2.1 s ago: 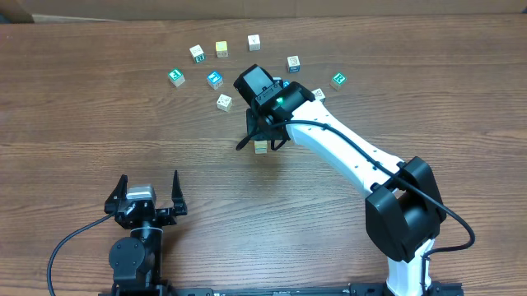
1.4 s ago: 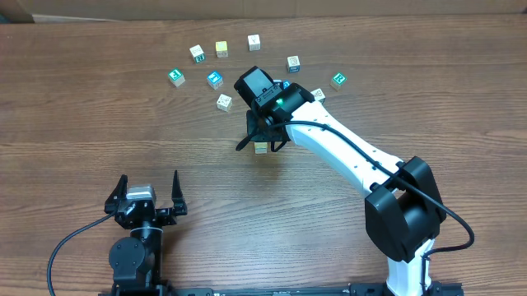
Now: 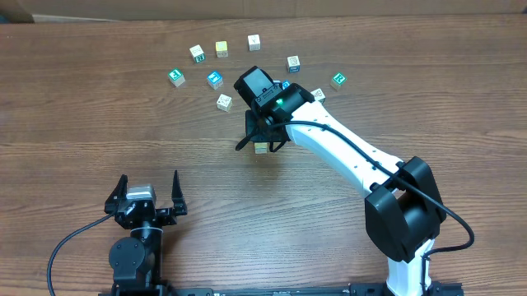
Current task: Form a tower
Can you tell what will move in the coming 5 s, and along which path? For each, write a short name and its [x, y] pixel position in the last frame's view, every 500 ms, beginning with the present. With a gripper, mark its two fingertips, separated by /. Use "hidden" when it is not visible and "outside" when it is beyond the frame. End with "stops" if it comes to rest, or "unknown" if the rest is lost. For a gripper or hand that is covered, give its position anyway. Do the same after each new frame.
robot's right gripper: [260, 132]/[268, 132] [259, 133]/[267, 133] [259, 133]/[267, 132] [255, 133]/[270, 133] [254, 133]/[271, 132] [243, 100]/[267, 99] [305, 76]/[336, 83] [325, 84]/[357, 89] [317, 89]/[342, 88] [310, 91]/[332, 89] [310, 98]/[328, 96]

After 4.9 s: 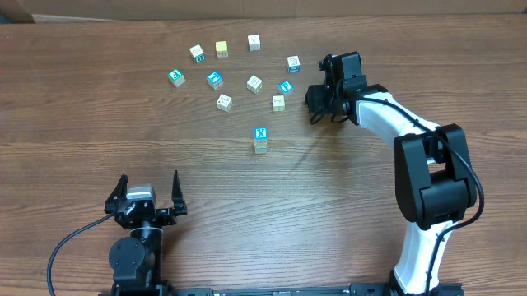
white picture block with green side: hidden hidden [318, 97] [316, 95] [291, 100] [242, 107] [250, 109] hidden hidden hidden hidden
robot's right gripper: [309, 98]/[329, 96] [313, 98]/[325, 96] [316, 100]/[324, 99] [312, 98]/[320, 97] [289, 99]/[297, 98] [243, 114]/[252, 112] [255, 116]/[263, 115] [261, 130]/[268, 129] stops

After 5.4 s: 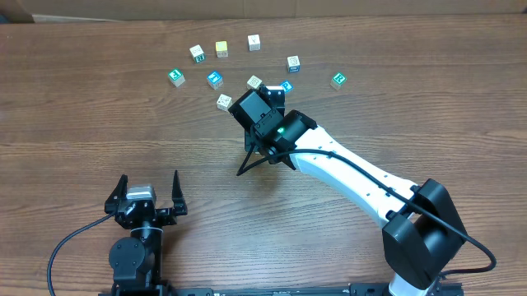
robot's right gripper: [262, 133]/[269, 132] [262, 133]/[269, 133] [261, 134]/[268, 134] [258, 134]/[270, 134] [253, 133]/[274, 133] [250, 137]/[283, 134] [245, 134]/[286, 129] [267, 99]/[312, 102] [250, 129]/[290, 128] [244, 137]/[282, 136] [244, 136]/[279, 136]

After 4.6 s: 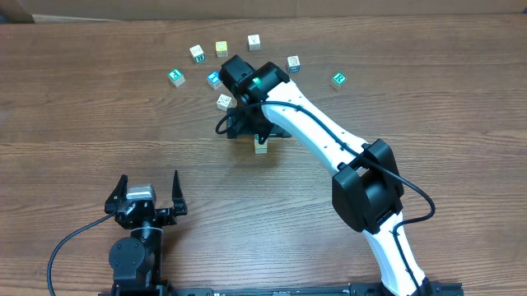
robot's right gripper: [239, 134]/[278, 132] [245, 136]/[279, 136] [251, 136]/[276, 136] stops

